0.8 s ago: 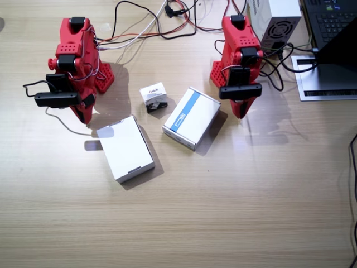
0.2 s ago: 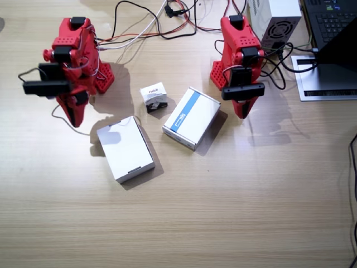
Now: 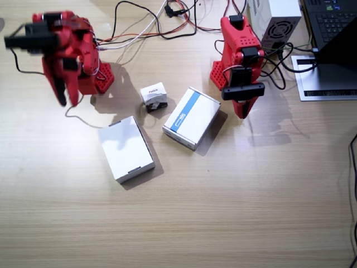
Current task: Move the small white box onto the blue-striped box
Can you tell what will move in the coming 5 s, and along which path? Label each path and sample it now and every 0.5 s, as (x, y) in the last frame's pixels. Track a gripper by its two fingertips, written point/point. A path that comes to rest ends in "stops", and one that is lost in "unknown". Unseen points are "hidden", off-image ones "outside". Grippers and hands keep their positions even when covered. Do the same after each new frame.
small white box: (154, 97) (154, 97) (154, 97) (154, 97) (153, 100) (151, 102) (151, 102) (146, 104) (133, 122) (125, 142) (123, 141)
robot's left gripper: (242, 122)/(242, 122) (242, 123)/(242, 123) (243, 123)/(243, 123) (244, 125)/(244, 125) (244, 125)/(244, 125) (245, 125)/(245, 125) (245, 125)/(245, 125) (245, 125)/(245, 125) (237, 124)/(237, 124) (231, 106)/(243, 106) (161, 137)/(183, 137)
robot's right gripper: (66, 109)/(75, 109) (125, 78)/(144, 63) (134, 94)/(150, 75) (141, 90)/(144, 68) (153, 104)/(157, 82) (149, 109)/(179, 109) (137, 97)/(164, 97) (140, 96)/(146, 95) (122, 120)/(128, 121) (117, 135)/(149, 144) (69, 110)/(96, 126)

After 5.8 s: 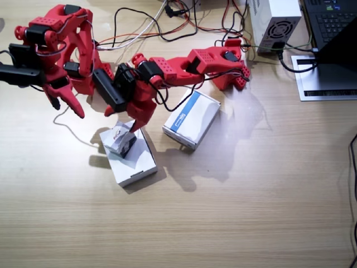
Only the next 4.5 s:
small white box: (119, 140) (135, 134) (154, 129) (175, 123) (192, 119) stops
robot's left gripper: (125, 133)/(145, 143) (131, 141)/(139, 145) (172, 89)/(180, 92) (203, 109)/(220, 111) (245, 117)/(245, 117) stops
robot's right gripper: (58, 107)/(83, 125) (67, 102)/(92, 117) (78, 99)/(103, 110) (80, 98)/(105, 108) (82, 122)/(83, 122) stops

